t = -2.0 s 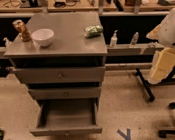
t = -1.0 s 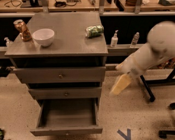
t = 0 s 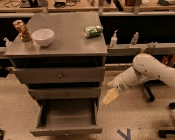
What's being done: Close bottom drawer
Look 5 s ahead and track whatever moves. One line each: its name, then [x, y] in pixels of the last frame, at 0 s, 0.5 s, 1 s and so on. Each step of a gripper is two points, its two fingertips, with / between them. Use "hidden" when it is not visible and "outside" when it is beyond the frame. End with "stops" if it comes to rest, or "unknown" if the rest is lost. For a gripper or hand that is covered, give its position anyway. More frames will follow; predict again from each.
white gripper with yellow fingers: [104, 103]/[108, 84] [100, 110]/[105, 96] [97, 117]/[101, 106] [97, 117]/[101, 107] [94, 118]/[97, 112] [91, 119]/[94, 115] [89, 119]/[93, 117] [86, 126]/[90, 124] [83, 133]/[87, 130] [81, 136]/[86, 134] [80, 138]/[84, 136]

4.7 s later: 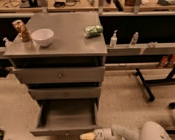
gray drawer with metal knob: [68, 117] [68, 117] [68, 117] [68, 117] [68, 116] [68, 115] [68, 114] [68, 112] [68, 110] [69, 107] [69, 106]
white gripper with yellow fingers: [80, 137]/[85, 135] [80, 138]/[84, 136] [79, 139]/[83, 138] [78, 139]/[82, 138] [77, 136]/[80, 135] [75, 134]/[79, 133] [75, 131]/[78, 130] [75, 128]/[78, 128] [75, 123]/[78, 122] [75, 118]/[77, 118] [74, 116]/[77, 116]

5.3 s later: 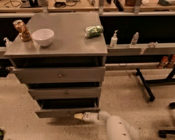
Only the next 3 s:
white gripper with yellow fingers: [74, 116]/[77, 116] [75, 113]/[78, 113] [77, 109]/[79, 108] [77, 107]/[80, 107] stops

